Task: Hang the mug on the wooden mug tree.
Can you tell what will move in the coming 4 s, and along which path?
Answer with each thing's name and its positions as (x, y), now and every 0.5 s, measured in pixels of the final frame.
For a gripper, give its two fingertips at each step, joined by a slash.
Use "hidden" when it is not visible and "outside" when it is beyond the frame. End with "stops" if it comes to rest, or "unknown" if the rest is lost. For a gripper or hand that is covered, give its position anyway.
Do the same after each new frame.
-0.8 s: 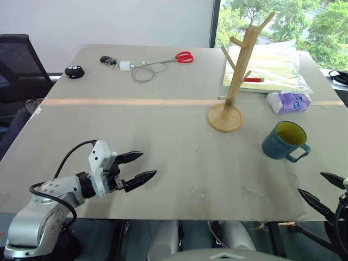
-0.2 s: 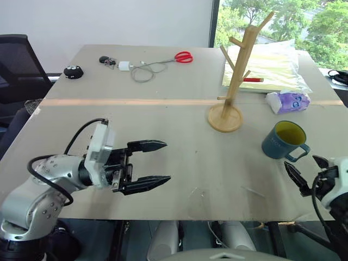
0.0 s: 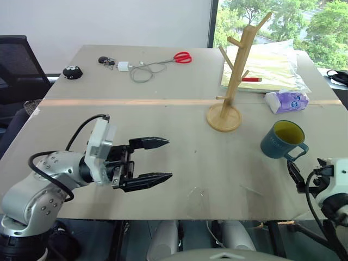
teal mug with yellow-green interior: (284, 140) (284, 140) (284, 140) (283, 146) (271, 122) (258, 98) (243, 96) (244, 102) (247, 107)
wooden mug tree: (235, 80) (235, 80) (235, 80) (235, 80) (235, 80) (235, 80) (236, 80) (240, 82) (243, 83)
left gripper: (170, 142)/(173, 175) (171, 142)/(175, 176) (171, 144)/(174, 177) (169, 145)/(172, 178) (160, 138)/(166, 166) (155, 133)/(163, 159) (154, 133)/(164, 158) (149, 136)/(161, 157) (144, 139)/(158, 157)
right gripper: (287, 160)/(317, 158) (290, 159)/(310, 162) (287, 153)/(304, 154) (296, 154)/(302, 152) (285, 118)/(288, 114) (272, 93)/(275, 88) (254, 89)/(257, 85) (264, 108)/(271, 100) (277, 128)/(289, 114)

